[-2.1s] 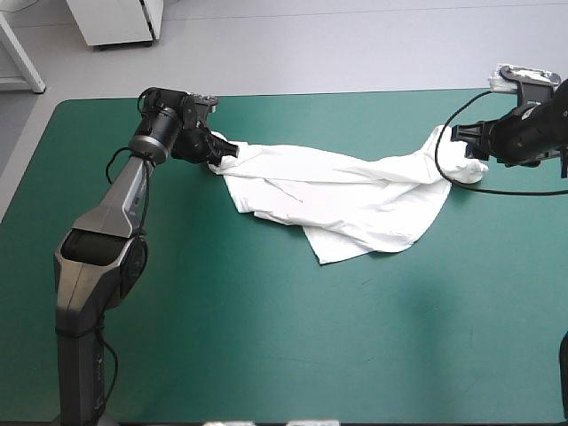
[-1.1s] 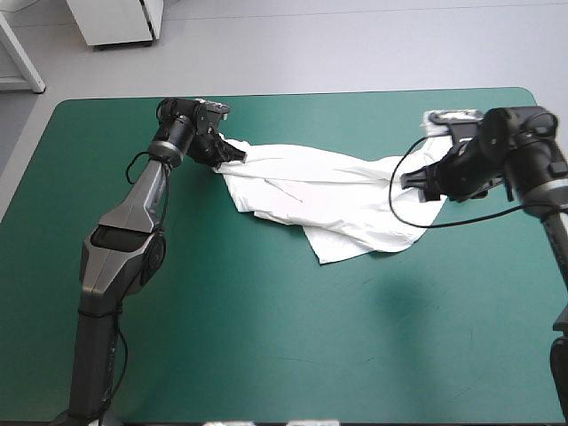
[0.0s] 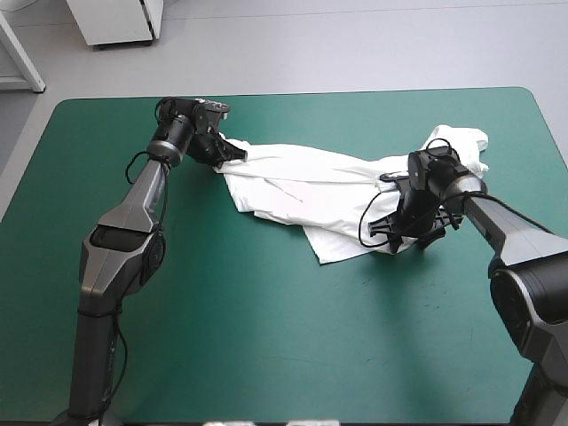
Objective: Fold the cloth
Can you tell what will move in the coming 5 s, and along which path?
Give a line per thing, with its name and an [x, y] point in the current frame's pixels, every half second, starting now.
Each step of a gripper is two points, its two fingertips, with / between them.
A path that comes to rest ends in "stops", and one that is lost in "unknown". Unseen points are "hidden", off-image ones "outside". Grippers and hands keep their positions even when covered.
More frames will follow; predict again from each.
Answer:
white T-shirt: [351, 190] [347, 188] [342, 185] [316, 136] [319, 87] [310, 178] [344, 239] stops
left gripper: [218, 166]/[222, 167] [216, 154]/[219, 155] [212, 139]/[215, 140] [164, 62]/[169, 62] [47, 0]/[52, 0] [84, 52]/[87, 53] [184, 117]/[188, 119] [214, 147]/[220, 148] [207, 143]/[222, 146] [175, 111]/[200, 115] [143, 128]/[174, 132]
right gripper: [393, 252]/[421, 248] [400, 234]/[416, 233] [407, 214]/[412, 214] [443, 106]/[449, 106] [561, 10]/[566, 10] [497, 67]/[499, 67] [423, 129]/[428, 129] [425, 149]/[433, 150] [422, 156]/[440, 158] [434, 134]/[460, 137] [450, 144]/[480, 147]

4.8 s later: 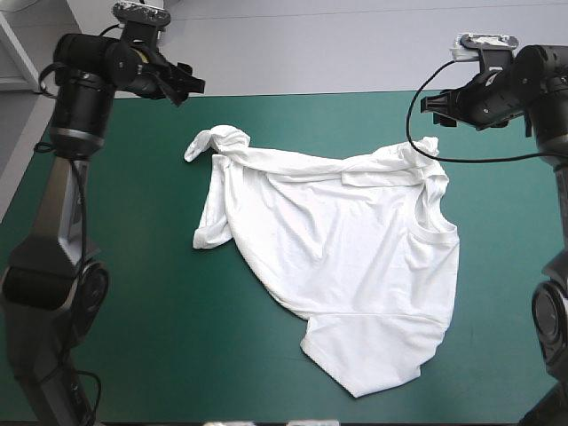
white T-shirt: [347, 241] [347, 241] [347, 241] [349, 241] [355, 239] [361, 237] [412, 227] [428, 208] stops
left gripper: [157, 94]/[187, 99] [128, 166]/[160, 170] [132, 187]/[162, 192] stops
right gripper: [441, 122]/[470, 125] [460, 170]/[491, 172] [455, 216]/[483, 218] [445, 236]/[468, 239] [460, 245]/[475, 247] [475, 254]/[482, 254] [537, 212]/[541, 212] [550, 154]/[554, 154] [532, 140]/[552, 144] [544, 111]/[566, 114] [457, 178]/[486, 180]

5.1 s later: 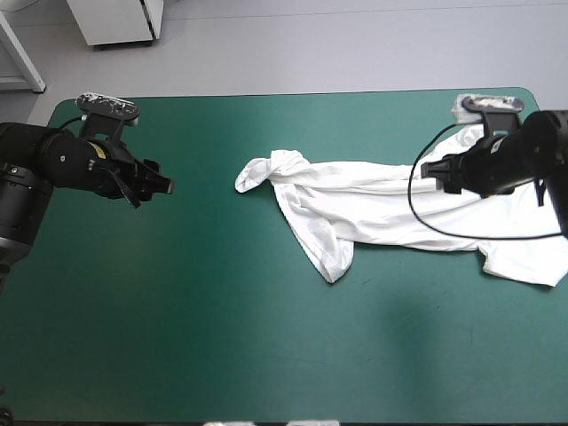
white T-shirt: [428, 206] [428, 206] [428, 206] [428, 206] [428, 206] [428, 206] [428, 206] [428, 206] [428, 206] [433, 195] [355, 131]
left gripper: [132, 188]/[162, 193] [146, 189]/[174, 198] [219, 173]/[240, 184] [228, 181]/[246, 184] [237, 188]/[252, 184] [242, 190]/[253, 185] [245, 188]/[253, 186] [248, 186]/[252, 187] [249, 182]/[253, 184] [245, 149]/[248, 150] [137, 40]/[144, 42]
right gripper: [446, 186]/[476, 188] [429, 245]/[458, 247] [426, 243]/[454, 245] [426, 244]/[455, 245] [427, 244]/[455, 246] [405, 253]/[431, 252] [369, 267]/[393, 261] [334, 280]/[356, 269] [336, 278]/[348, 272] [356, 233]/[361, 231] [472, 76]/[478, 74]

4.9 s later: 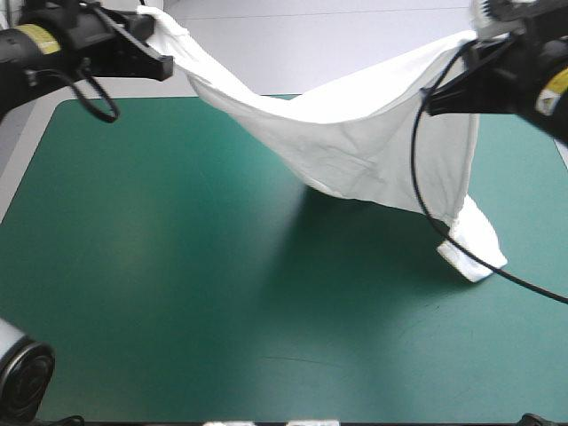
white T-shirt: [359, 133] [313, 116] [317, 159] [329, 137] [344, 45] [342, 90] [339, 114] [340, 141] [336, 183] [331, 224] [329, 240]
left gripper: [146, 44]/[153, 47] [59, 1]/[67, 1] [70, 0]/[77, 0] [153, 0]/[159, 0] [190, 0]/[195, 0] [210, 28]/[214, 30] [217, 92]/[221, 93] [211, 158]/[214, 158] [191, 243]/[195, 244] [171, 327]/[175, 329] [163, 363]/[168, 365]
right gripper: [461, 84]/[468, 83] [566, 2]/[566, 2] [565, 0]/[566, 0] [500, 0]/[506, 0] [510, 0]/[516, 0] [467, 65]/[471, 66] [448, 122]/[452, 123] [435, 189]/[439, 190] [442, 275]/[446, 276] [452, 344]/[457, 345] [452, 369]/[458, 370]

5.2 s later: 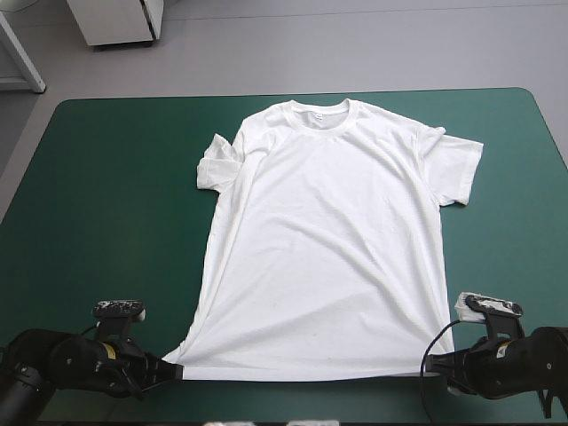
white T-shirt: [328, 242] [328, 247] [328, 250] [328, 250] [328, 250] [328, 250] [328, 250] [328, 250] [330, 238] [333, 217] [329, 178]
left gripper: [162, 367]/[168, 369] [131, 304]/[154, 308] [128, 239]/[161, 244] [177, 200]/[200, 205] [203, 207]/[221, 213] [210, 208]/[226, 212] [221, 210]/[225, 211] [221, 210]/[225, 211] [218, 188]/[222, 189] [212, 150]/[216, 152] [191, 102]/[195, 104]
right gripper: [451, 373]/[458, 374] [458, 317]/[483, 320] [461, 255]/[496, 259] [458, 207]/[486, 210] [457, 204]/[484, 208] [456, 203]/[484, 208] [451, 204]/[479, 208] [432, 215]/[457, 217] [432, 191]/[451, 193] [441, 142]/[451, 143] [458, 93]/[463, 93]

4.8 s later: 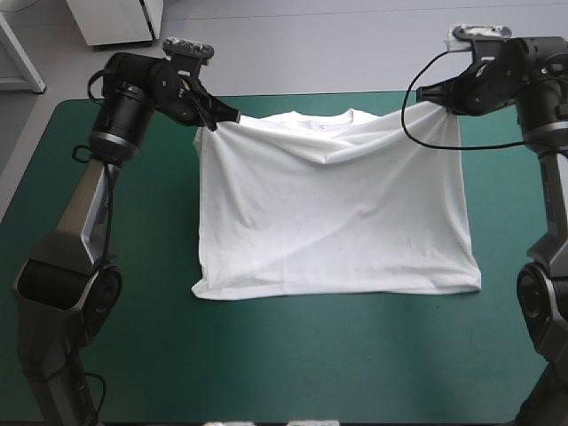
white T-shirt: [335, 202] [317, 131] [308, 119] [318, 90] [319, 141] [323, 179] [320, 221] [316, 239] stops
left gripper: [208, 124]/[212, 126] [159, 58]/[164, 60] [169, 45]/[175, 46] [189, 56]/[194, 58] [202, 129]/[207, 131] [201, 210]/[205, 212] [184, 282]/[189, 284] [172, 307]/[182, 311] [161, 249]/[183, 254] [159, 230]/[181, 236] [158, 220]/[177, 227]
right gripper: [446, 108]/[451, 109] [479, 61]/[484, 62] [456, 50]/[461, 51] [451, 55]/[455, 56] [436, 154]/[440, 155] [435, 239]/[440, 240] [446, 303]/[450, 304] [447, 326]/[459, 326] [447, 258]/[473, 260] [451, 234]/[479, 237] [456, 220]/[485, 223]

